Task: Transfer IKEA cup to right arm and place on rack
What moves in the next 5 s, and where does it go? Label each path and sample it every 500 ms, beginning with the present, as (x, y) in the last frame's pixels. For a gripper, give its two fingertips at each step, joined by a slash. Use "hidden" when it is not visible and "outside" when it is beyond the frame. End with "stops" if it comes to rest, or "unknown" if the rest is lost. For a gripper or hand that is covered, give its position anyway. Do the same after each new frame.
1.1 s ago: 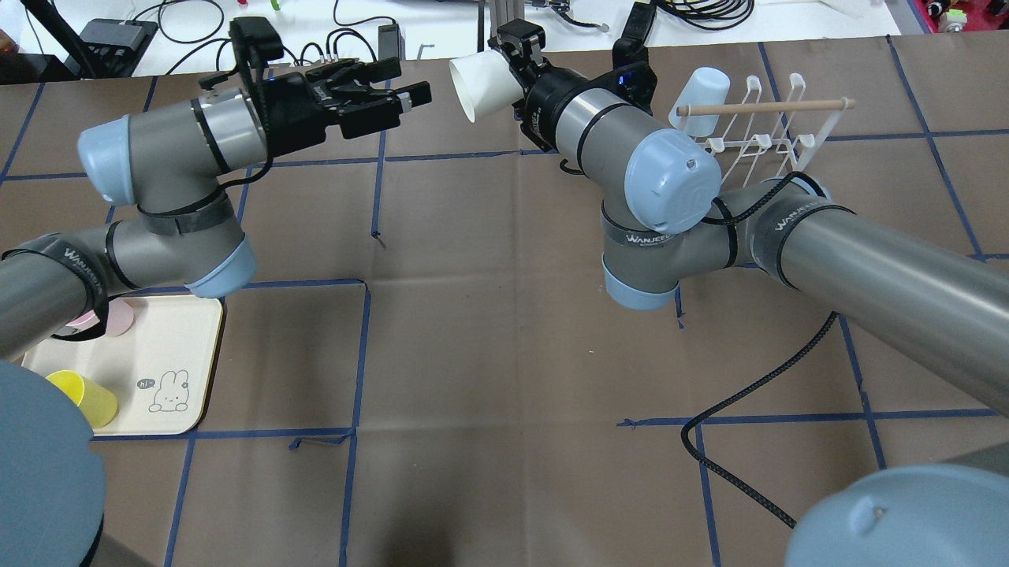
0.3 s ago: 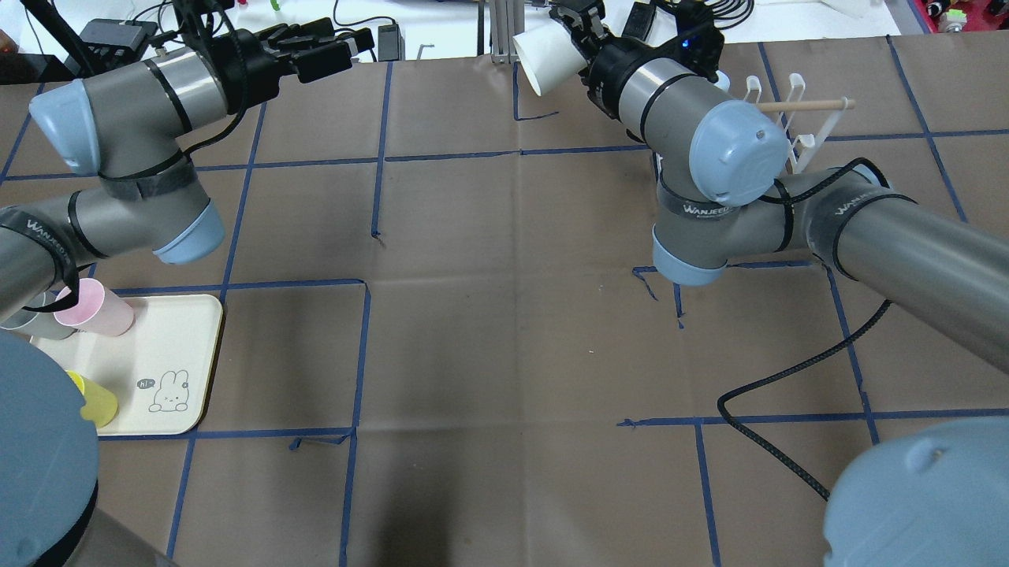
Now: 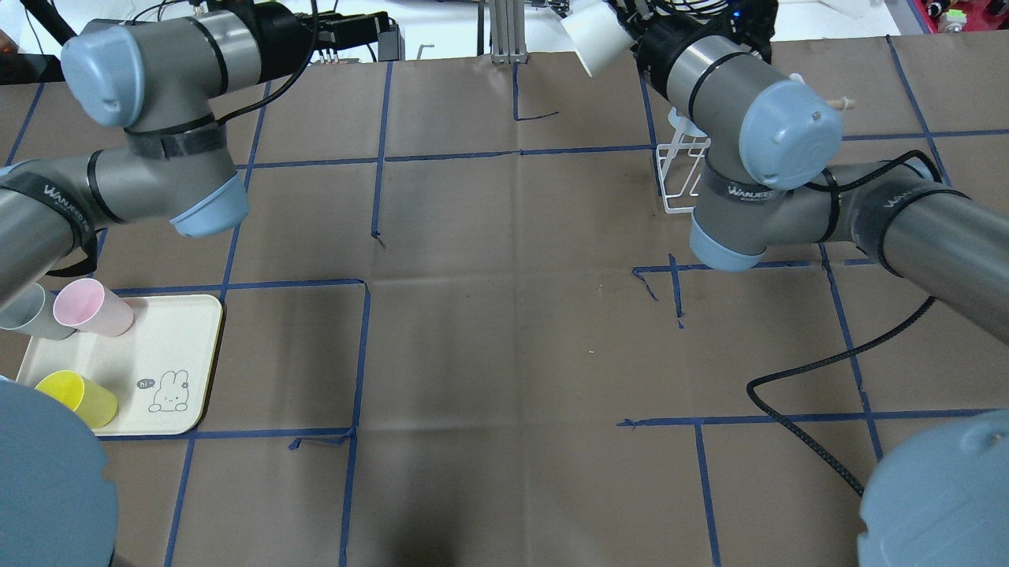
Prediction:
white cup: (599, 36) (709, 25) (799, 29) (825, 40) (816, 48) (807, 63) (794, 83) (783, 99) (782, 102) (782, 102) hidden
robot's left gripper: (337, 20)/(385, 20) (297, 82)/(358, 75) (250, 176)/(320, 171) (244, 187)/(317, 184) (244, 190)/(319, 187) (243, 191)/(319, 189) (241, 190)/(317, 188) (231, 189)/(308, 188) stops
robot's right gripper: outside/(627, 26) outside outside outside (801, 7)/(845, 2) (790, 30)/(833, 25) (785, 41)/(828, 36) (781, 38)/(841, 33) (783, 20)/(847, 14) (750, 51)/(815, 48) (700, 151)/(767, 147)

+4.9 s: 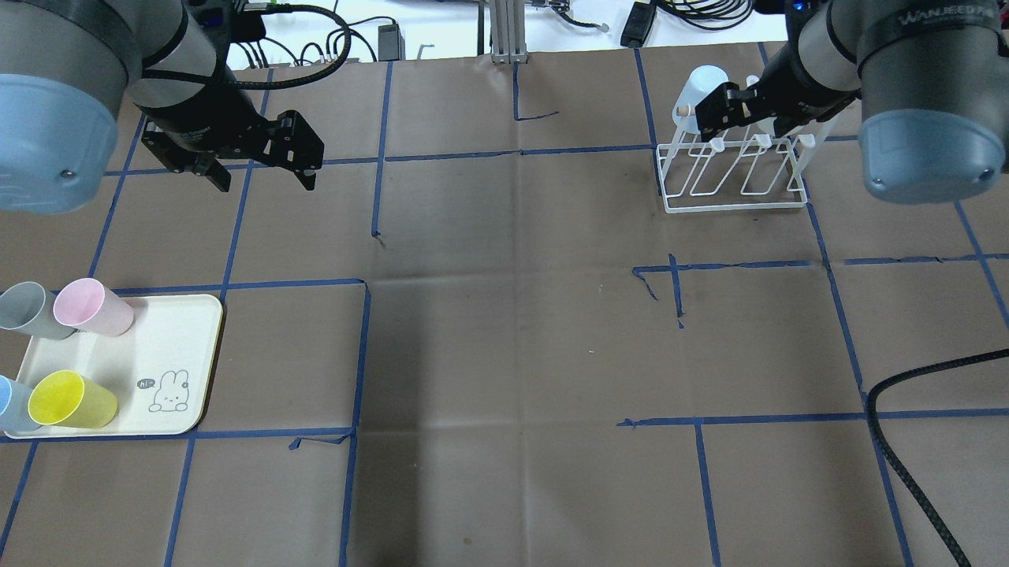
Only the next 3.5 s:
robot's right gripper: (704, 138)/(771, 134) (700, 222)/(774, 218) (726, 247)/(811, 236) (718, 260)/(803, 252) (695, 267)/(778, 257) stops

